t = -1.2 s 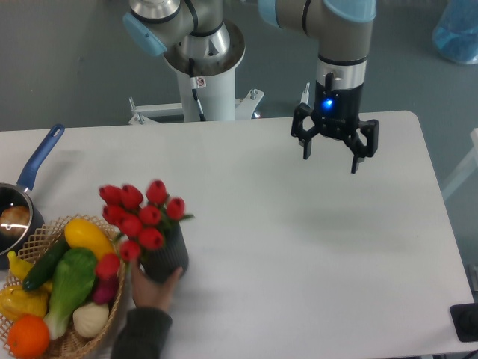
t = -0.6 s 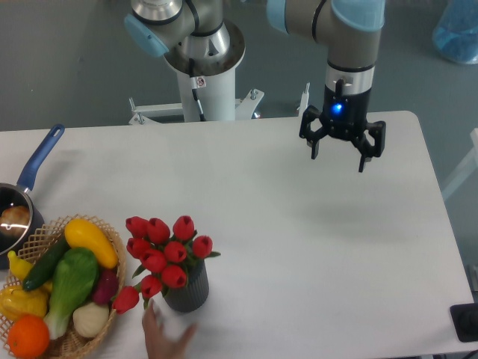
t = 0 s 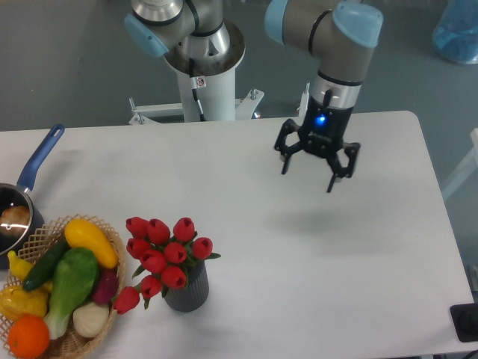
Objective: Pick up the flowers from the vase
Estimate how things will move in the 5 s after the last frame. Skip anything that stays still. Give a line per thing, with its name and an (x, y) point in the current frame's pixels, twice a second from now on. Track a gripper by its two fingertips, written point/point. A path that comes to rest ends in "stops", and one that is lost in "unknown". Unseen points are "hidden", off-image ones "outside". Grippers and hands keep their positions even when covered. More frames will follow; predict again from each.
red tulip bouquet: (164, 263) (164, 263) (164, 263) (164, 263) (163, 263) (161, 262) (158, 257) (170, 243) (189, 217) (221, 202) (263, 197)
dark grey ribbed vase: (184, 274) (184, 274) (184, 274) (184, 274) (184, 274) (184, 273) (183, 270) (186, 268) stops
gripper: (325, 190)/(284, 174) (278, 210)/(239, 186) (238, 234)/(202, 202) (207, 257)/(175, 219) (196, 272)/(166, 233) (164, 262)/(157, 252) (171, 256)/(171, 256) (177, 244)/(177, 244) (192, 219)/(192, 219) (206, 206)/(206, 206) (262, 197)/(262, 197)

